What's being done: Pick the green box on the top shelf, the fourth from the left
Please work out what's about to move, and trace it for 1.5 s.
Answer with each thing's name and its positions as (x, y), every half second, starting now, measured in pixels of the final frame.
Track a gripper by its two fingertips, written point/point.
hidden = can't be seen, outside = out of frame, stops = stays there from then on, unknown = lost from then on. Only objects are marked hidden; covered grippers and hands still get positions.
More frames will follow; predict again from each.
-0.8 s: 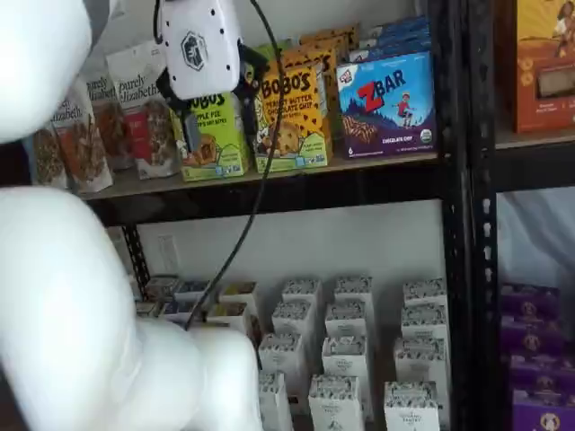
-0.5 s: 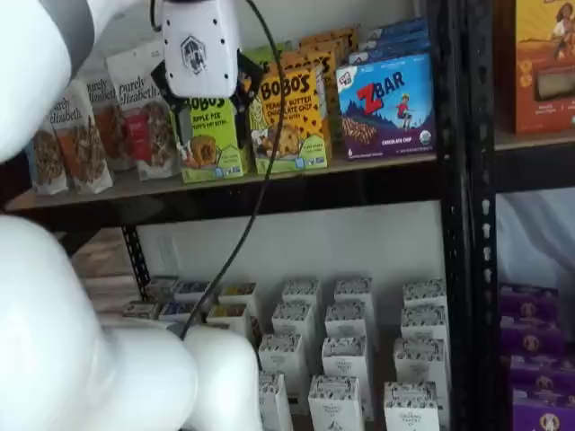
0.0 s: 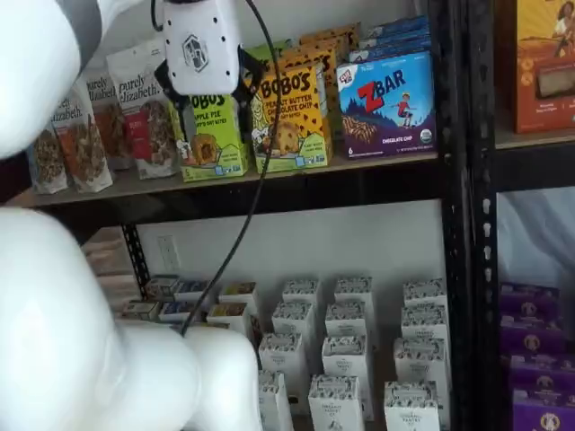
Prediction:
white gripper with black fingers: (189, 142)/(246, 143) (193, 126)/(246, 119) (187, 116)/(234, 110) (181, 110)/(226, 104)

